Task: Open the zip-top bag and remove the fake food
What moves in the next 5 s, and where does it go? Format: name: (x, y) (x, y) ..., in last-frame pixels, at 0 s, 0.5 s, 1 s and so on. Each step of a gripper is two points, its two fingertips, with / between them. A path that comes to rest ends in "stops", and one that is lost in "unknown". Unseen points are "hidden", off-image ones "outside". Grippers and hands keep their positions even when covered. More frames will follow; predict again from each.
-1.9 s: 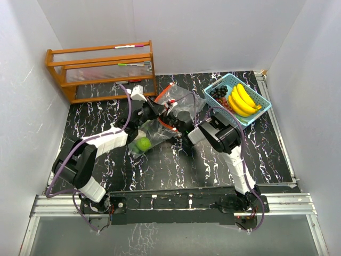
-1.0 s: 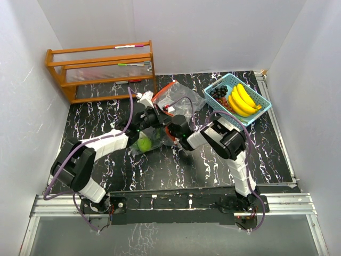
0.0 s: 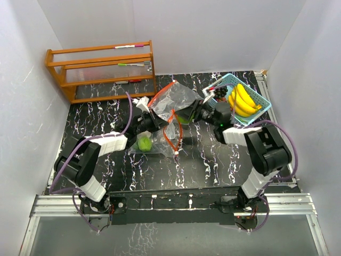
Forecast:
bumpy round green fruit: (184, 118) (216, 99) (232, 101) (231, 101) stops
robot's left gripper: (168, 123)/(168, 123) (169, 124)/(169, 124) (170, 126)/(170, 125) (171, 126)/(171, 126) (172, 127)/(172, 127) (173, 125)/(173, 125) (179, 124)/(179, 124) (162, 122)/(172, 117) (133, 131)/(144, 125) (128, 142)/(138, 136) (134, 139)/(134, 139)
robot's right gripper: (176, 112)/(181, 111) (207, 90)/(218, 92) (227, 99)/(239, 104) (226, 100)/(241, 105) (219, 95)/(234, 97) (184, 116)/(185, 116) (167, 134)/(168, 134) stops

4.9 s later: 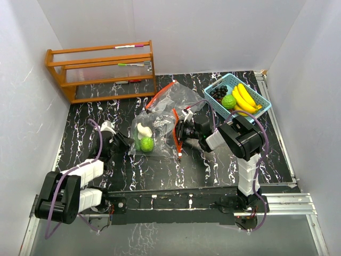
clear zip-top bag with orange zipper: (155, 134) (156, 132) (155, 132) (154, 132) (153, 132) (152, 131) (151, 131) (149, 131) (148, 135) stops
bumpy round green fruit: (147, 144) (155, 140) (154, 140) (153, 140) (152, 140) (151, 140) (151, 141) (151, 141) (158, 145) (161, 139) (179, 125)
dark green cucumber: (137, 140) (143, 135) (144, 133) (144, 133) (144, 133) (144, 133) (144, 134) (144, 135) (147, 138) stops
robot's left gripper: (132, 141)/(134, 140) (137, 133)/(137, 133) (141, 135)/(141, 135) (141, 136)/(141, 136) (142, 135)/(142, 134) (142, 128)/(142, 128) (142, 130)/(142, 130) (141, 124)/(141, 124) (142, 133)/(143, 133) stops
robot's right gripper: (165, 136)/(165, 136) (163, 136)/(164, 136) (162, 136)/(166, 136) (158, 134)/(166, 132) (153, 136)/(162, 132) (152, 138)/(160, 133) (152, 142)/(160, 137) (149, 140)/(157, 134) (151, 142)/(160, 136) (153, 145)/(161, 140) (171, 123)/(179, 121)

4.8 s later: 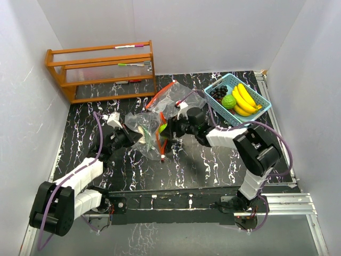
clear zip-top bag with orange zipper: (146, 135) (147, 135) (148, 135) (148, 135) (148, 135) (147, 135) (146, 134) (145, 135) (143, 135) (150, 132) (159, 127)
bumpy round green fruit: (165, 130) (207, 115) hidden hidden (240, 112) stops
dark green cucumber: (148, 137) (148, 137) (149, 137) (149, 137) (149, 137) (149, 137) (149, 137) (149, 137) (148, 137) (164, 127) (181, 115)
white garlic bulb: (142, 135) (141, 135) (141, 134) (141, 134) (141, 134) (141, 134) (141, 134) (141, 135) (137, 135) (148, 134) (160, 133)
small dark round fruit: (153, 125) (154, 125) (154, 125) (154, 125) (154, 125) (154, 125) (154, 125) (152, 125) hidden hidden (175, 127)
robot's right gripper: (162, 133)/(169, 129) (209, 101)/(218, 103) (237, 103)/(246, 108) (228, 100)/(244, 105) (177, 125)/(184, 124) (160, 134)/(166, 132) (155, 136)/(160, 134) (146, 136)/(153, 133) (142, 140)/(149, 135) (145, 140)/(148, 137) (176, 120)/(181, 119)

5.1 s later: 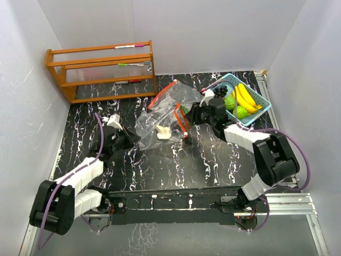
clear zip-top bag with orange zipper: (161, 126) (161, 127) (161, 127) (161, 127) (162, 127) (161, 127) (156, 128) (152, 128) (151, 128) (147, 127) (147, 127)
dark green cucumber: (186, 111) (212, 96) (232, 92) (236, 95) stops
white garlic bulb: (164, 132) (159, 131) (159, 131) (160, 131) (160, 131) (159, 131) (156, 131) (153, 131) (151, 132) (146, 131) (146, 131)
small dark round fruit: (175, 127) (171, 125) (171, 125) (172, 125) (172, 125) (172, 125) (166, 124) hidden hidden hidden hidden
robot's right gripper: (186, 115)/(190, 114) (210, 100)/(215, 101) (231, 96)/(236, 97) (228, 94)/(241, 98) (194, 104)/(201, 103) (179, 121)/(184, 120) (167, 128)/(177, 124) (160, 126)/(170, 121) (157, 126)/(168, 119) (150, 122)/(160, 115) (155, 123)/(156, 123)

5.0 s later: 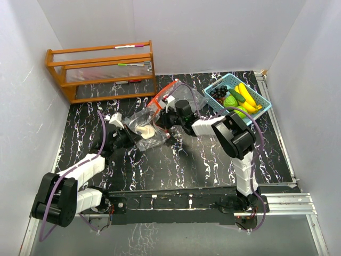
clear zip-top bag with orange zipper: (147, 127) (149, 127) (148, 126) (147, 126) (146, 125) (143, 124) (139, 122) (139, 123) (139, 123) (145, 121) (155, 120)
white garlic bulb: (145, 131) (145, 130) (142, 127) (142, 127) (141, 126) (139, 127) (135, 127) (136, 127) (137, 126) (144, 123) (155, 121)
small dark round fruit: hidden (153, 117) (152, 116) (151, 115) (150, 114) hidden hidden hidden hidden hidden (158, 109)
robot's left gripper: (142, 137)/(142, 137) (140, 136)/(140, 136) (135, 138)/(135, 138) (136, 135)/(136, 135) stops
robot's right gripper: (155, 123)/(156, 123) (164, 129)/(165, 128) (168, 118)/(170, 117) (161, 119)/(162, 118) (152, 120)/(153, 120) (144, 124)/(148, 123) (135, 126)/(141, 122) (143, 130)/(143, 130) (142, 131)/(145, 129) (153, 123)/(157, 121) (162, 123)/(169, 120)

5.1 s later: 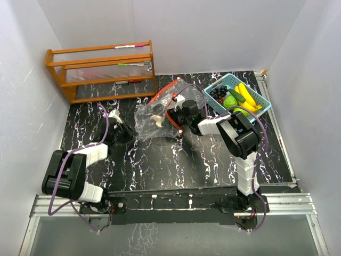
clear zip-top bag with orange zipper: (157, 120) (155, 121) (152, 120) (160, 121) (166, 123) (166, 124) (166, 124) (166, 125) (165, 128) (165, 128) (163, 126)
white garlic bulb: (157, 121) (157, 121) hidden (177, 118) (205, 101) (220, 90) hidden (221, 94) stops
small dark round fruit: (158, 109) (155, 109) (151, 108) (157, 112) (161, 113) (160, 116) stops
robot's right gripper: (162, 124)/(169, 121) (157, 122)/(168, 116) (155, 117)/(159, 115) (174, 117)/(176, 116) (204, 97)/(206, 97) (224, 86)/(229, 88) (202, 90)/(210, 90) (183, 109)/(187, 109) (185, 118)/(188, 118) (188, 123)/(190, 122) (176, 120)/(178, 120)

